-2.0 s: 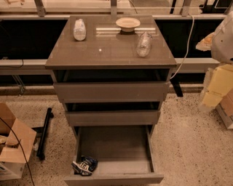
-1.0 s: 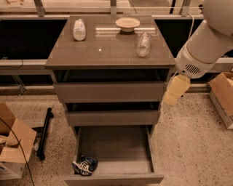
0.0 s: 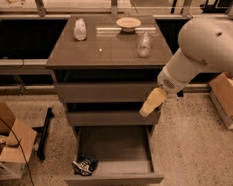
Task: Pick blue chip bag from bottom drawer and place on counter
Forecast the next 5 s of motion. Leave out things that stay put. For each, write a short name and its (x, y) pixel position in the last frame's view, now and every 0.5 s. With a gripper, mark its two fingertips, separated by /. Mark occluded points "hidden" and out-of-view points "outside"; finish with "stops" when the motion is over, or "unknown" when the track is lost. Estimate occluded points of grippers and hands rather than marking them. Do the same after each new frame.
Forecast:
robot gripper with yellow fingers: (143, 114)/(164, 83) (125, 117)/(150, 95) (121, 117)/(147, 98) (113, 122)/(140, 106) (109, 124)/(139, 108) (107, 126)/(138, 113) (103, 132)/(134, 124) (102, 138)/(133, 136) (101, 142)/(131, 143) (98, 144)/(128, 146) (91, 147)/(119, 152)

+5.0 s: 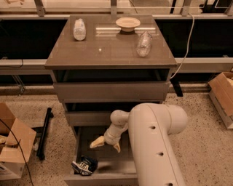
blue chip bag: (85, 166) (85, 166) (85, 166) (85, 166) (85, 166) (85, 166) (87, 165) (95, 163) (108, 163) (126, 166) (135, 164)
robot gripper with yellow fingers: (91, 147)/(119, 152) (88, 150)/(116, 156) (87, 151)/(114, 159) (82, 154)/(105, 165) (80, 159)/(97, 168) (84, 162)/(91, 167) (88, 162)/(91, 164) (95, 162)/(98, 163) (108, 164)/(110, 165) (128, 167)/(130, 167) (136, 166)/(139, 165)

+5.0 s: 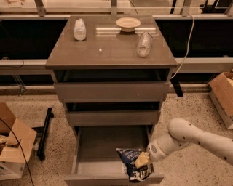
blue chip bag: (135, 164) (133, 161) (127, 146) (122, 131) (122, 117) (120, 105) (120, 98) (119, 76) (118, 50) (116, 32) (110, 24)
robot gripper with yellow fingers: (136, 166)/(139, 165) (135, 162)/(137, 161) (129, 148)/(131, 147) (124, 132)/(127, 131) (125, 119)/(127, 117) (125, 107)/(127, 104) (125, 100)/(127, 97) (124, 79)/(126, 76) (123, 54)/(126, 51) (120, 35)/(123, 33) (115, 28)/(117, 26)

